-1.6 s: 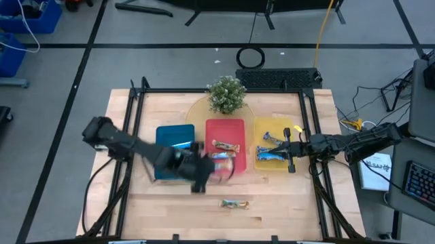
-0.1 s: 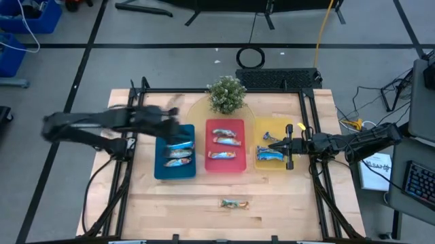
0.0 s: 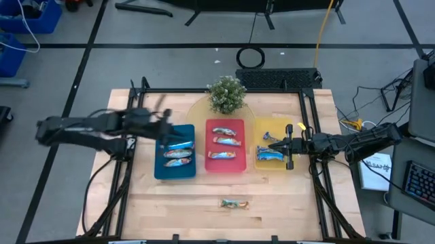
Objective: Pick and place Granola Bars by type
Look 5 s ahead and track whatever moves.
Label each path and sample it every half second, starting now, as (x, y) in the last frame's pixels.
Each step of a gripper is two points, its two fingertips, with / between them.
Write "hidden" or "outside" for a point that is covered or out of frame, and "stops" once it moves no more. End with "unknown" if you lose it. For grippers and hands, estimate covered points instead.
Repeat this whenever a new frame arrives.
green and tan granola bar: (235, 204) (235, 204) (235, 204) (235, 204) (235, 204) (235, 204) (235, 204) (234, 203) (231, 191) (244, 148) (260, 139)
robot's left gripper: (188, 136)/(187, 139) (172, 139)/(172, 139) (174, 143)/(174, 143) (171, 123)/(172, 125) (173, 128)/(174, 130) (173, 129)/(174, 130) (174, 133)/(174, 134) stops
robot's right gripper: (269, 145)/(269, 145) (269, 145)/(269, 145) (267, 145)/(267, 145) (254, 149)/(254, 149) (233, 191)/(231, 183) (236, 210)/(235, 197) (240, 213)/(238, 200) (238, 206)/(237, 201) (232, 196)/(232, 193) (249, 139)/(249, 137) (258, 139)/(258, 138)

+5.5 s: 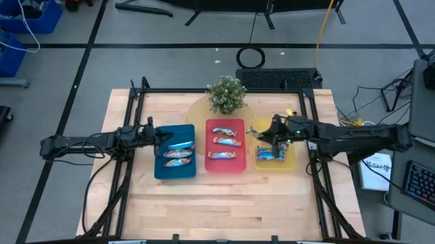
green and tan granola bar: (258, 134) (227, 138) stops
robot's left gripper: (174, 133)/(174, 135) (174, 134)/(174, 136) (174, 134)/(174, 136) (174, 134)/(174, 136) (175, 144)/(175, 144) (173, 149)/(173, 149) (173, 145)/(173, 145) (174, 151)/(174, 151) stops
robot's right gripper: (258, 135)/(258, 135) (232, 140)/(232, 139) (232, 145)/(232, 144) (233, 143)/(233, 138) (255, 139)/(255, 139) (272, 137)/(272, 137) stops

